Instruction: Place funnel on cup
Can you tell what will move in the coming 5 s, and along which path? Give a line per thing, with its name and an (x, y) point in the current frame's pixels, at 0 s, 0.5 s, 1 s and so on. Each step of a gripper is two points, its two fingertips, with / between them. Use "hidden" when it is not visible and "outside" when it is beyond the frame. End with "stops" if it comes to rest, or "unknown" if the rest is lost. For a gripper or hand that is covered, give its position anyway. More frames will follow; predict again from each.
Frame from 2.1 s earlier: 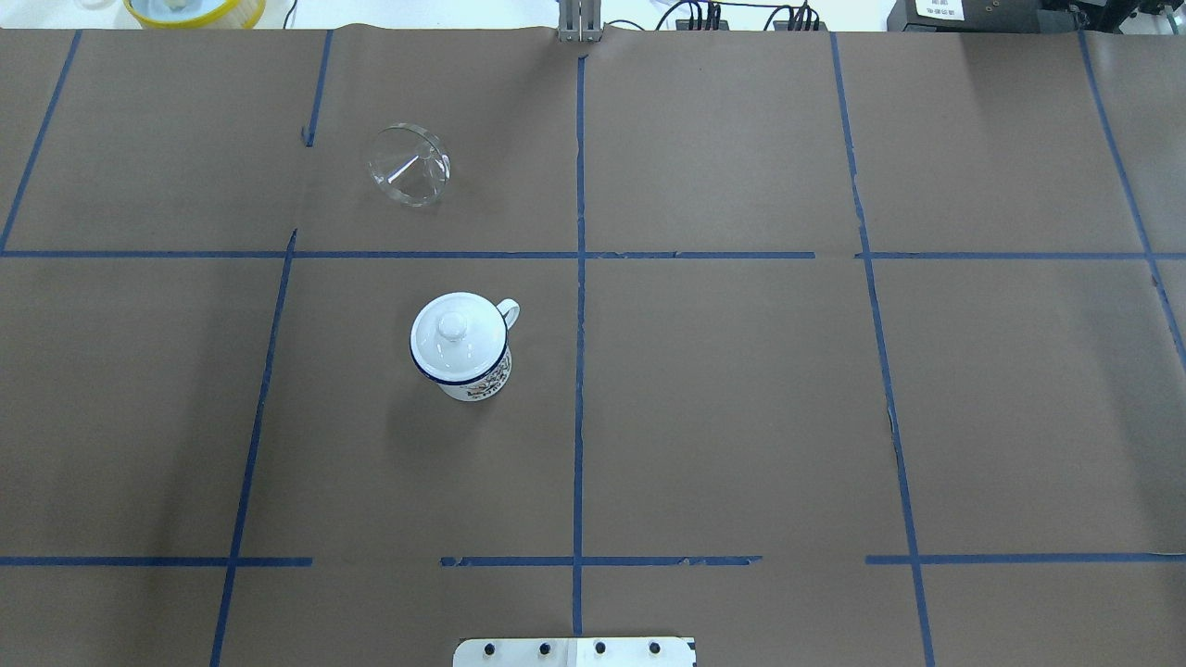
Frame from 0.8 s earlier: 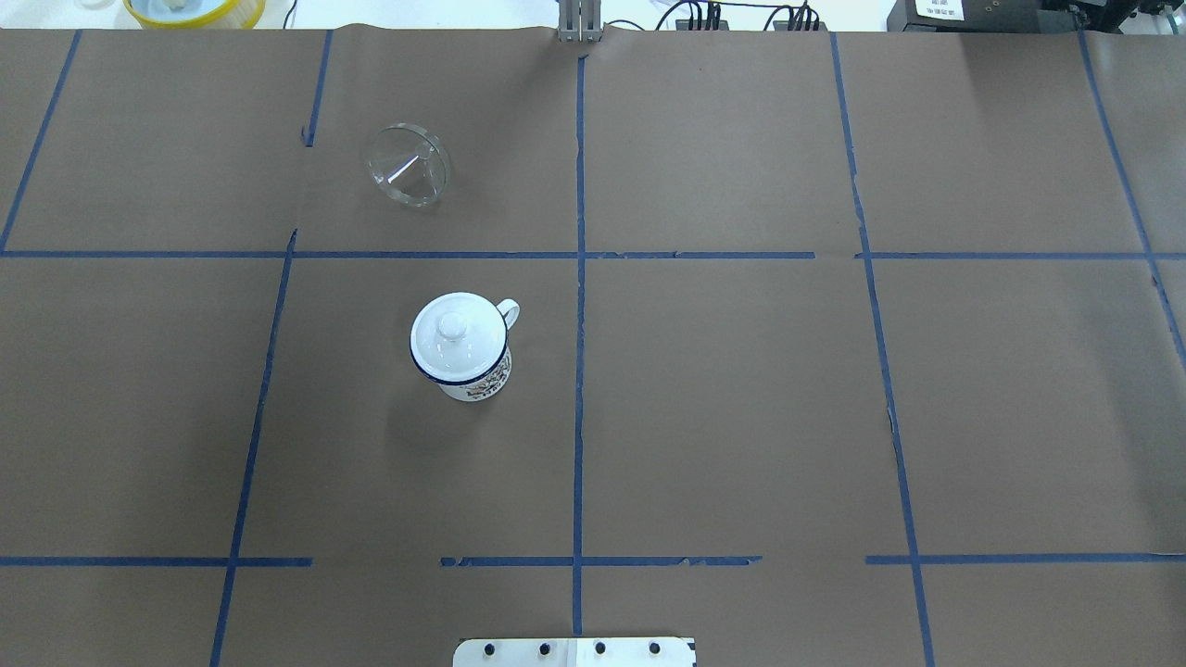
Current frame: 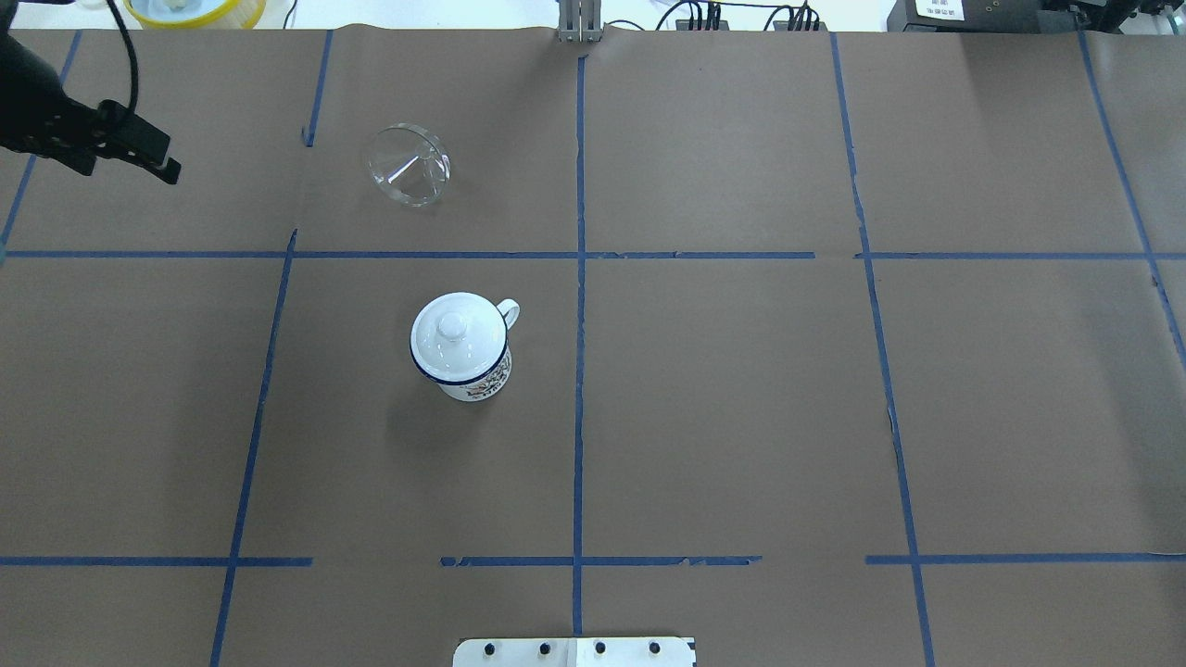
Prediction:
white round lid: (458, 335) (458, 335) (458, 335) (458, 335) (458, 335) (458, 335) (458, 335) (456, 334) (453, 329) (449, 325) (414, 294)
robot's left gripper: (99, 170)/(178, 179) (260, 237)/(343, 235) (363, 306)/(445, 299) (413, 350)/(485, 343) (426, 355)/(482, 350) (430, 348)/(475, 345) (426, 336)/(472, 332) (429, 328)/(475, 325) (434, 328)/(472, 325) (431, 316)/(461, 313) (399, 289)/(431, 286)

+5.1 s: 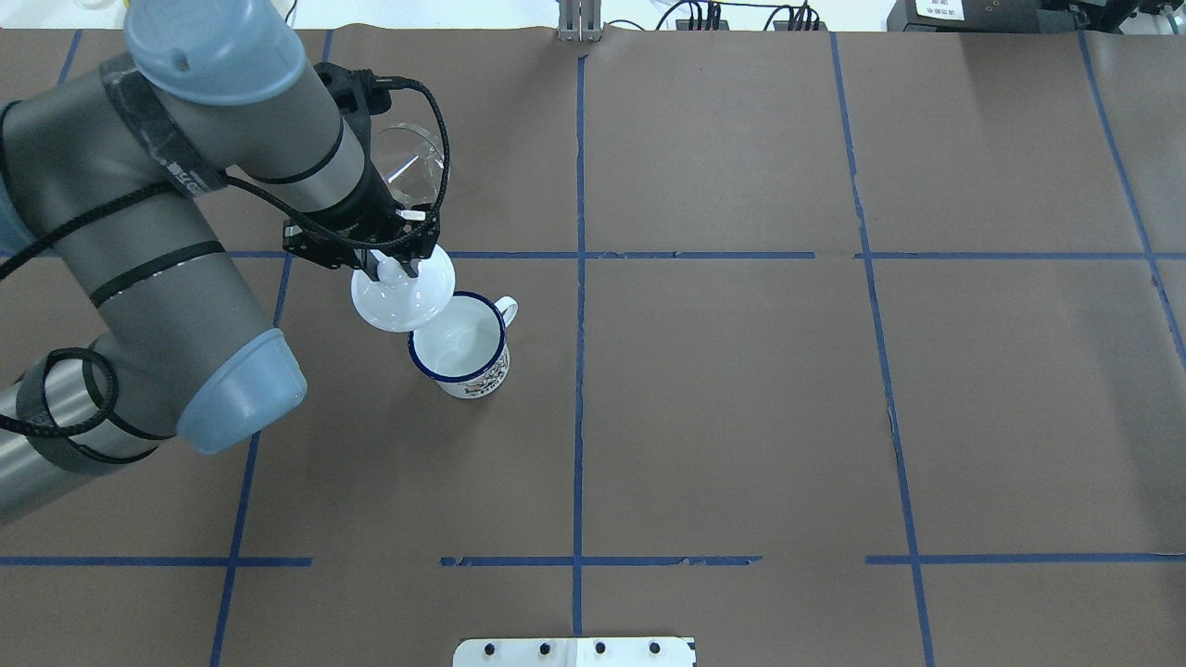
white round lid: (402, 283) (337, 287) (331, 298) (329, 306) (329, 310) (330, 309) (330, 309) (330, 309) (330, 309) hidden hidden
robot's left gripper: (379, 275)/(411, 272) (314, 278)/(345, 276) (313, 287)/(342, 286) (306, 299)/(333, 297) (298, 299)/(339, 297) (279, 269)/(352, 256) (299, 209)/(359, 166) (346, 171)/(384, 114) (402, 180)/(433, 121) (418, 174)/(447, 119) (423, 160)/(440, 128)

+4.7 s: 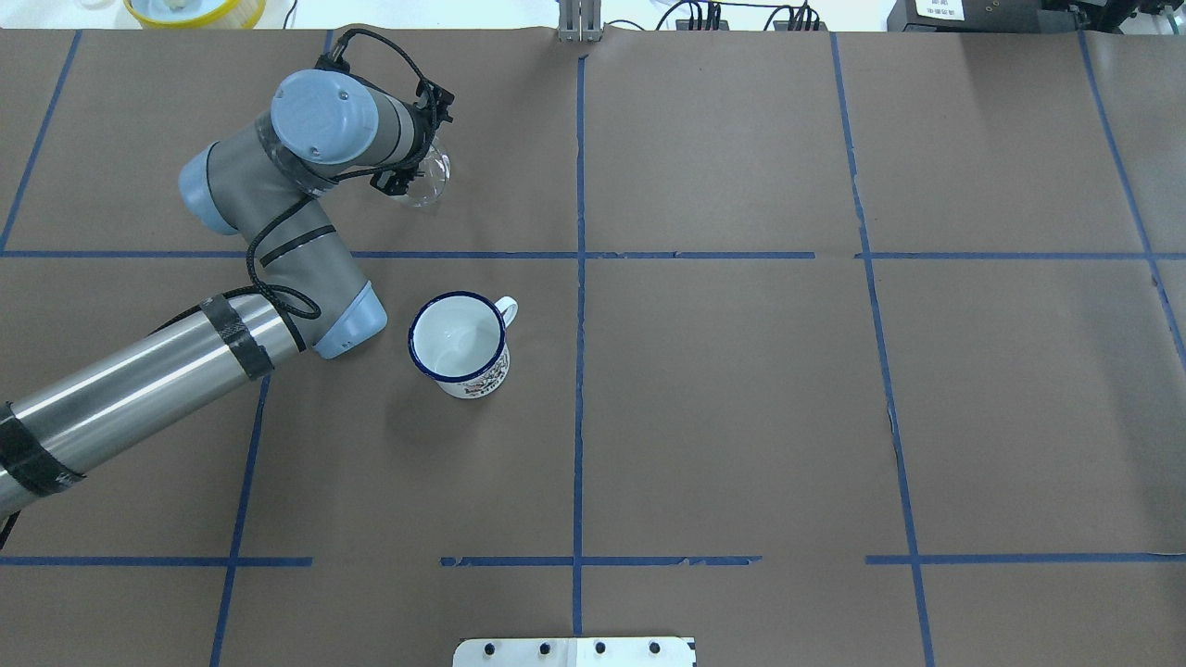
clear glass funnel: (410, 165) (408, 167) (378, 152) (348, 169) (380, 238) (432, 298) (448, 328) stops
robot's left gripper: (417, 171)/(445, 118) (428, 143)/(433, 135) (407, 112)/(410, 106) (388, 128)/(393, 123) (429, 214)/(435, 211) (467, 293)/(474, 293) (482, 334)/(489, 335) (483, 337)/(492, 338) (447, 333)/(520, 333) (399, 268)/(485, 264) (193, 119)/(286, 117)

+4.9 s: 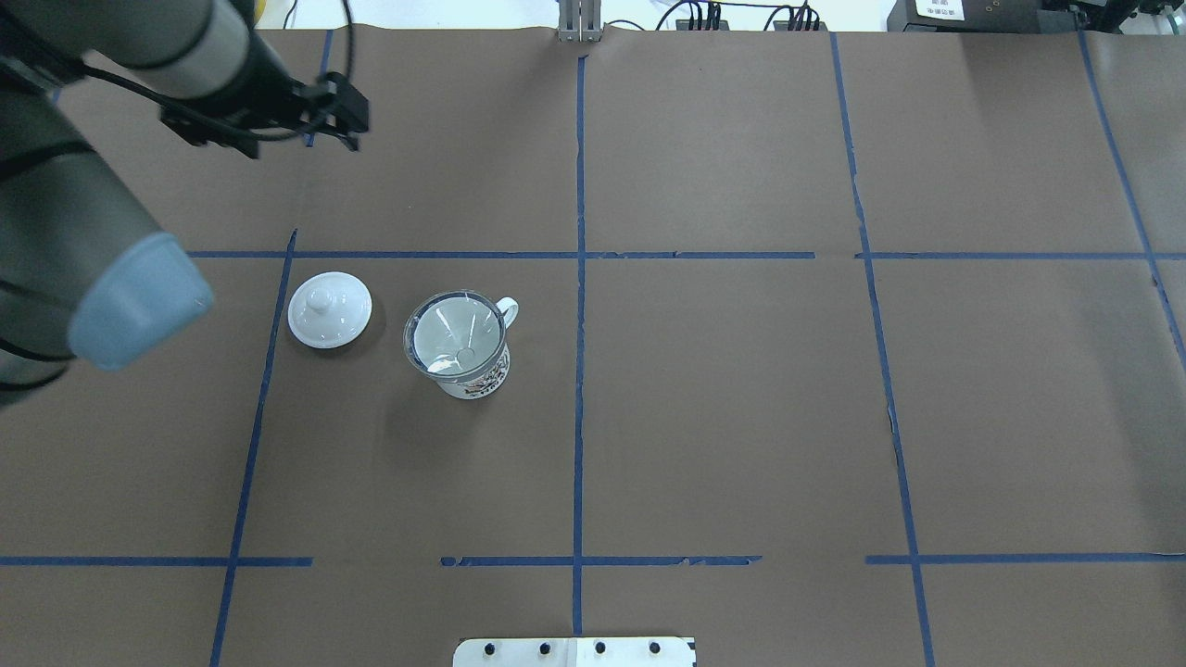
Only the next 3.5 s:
robot's left gripper: (268, 154)/(358, 148) outside/(71, 86) outside outside outside outside stops

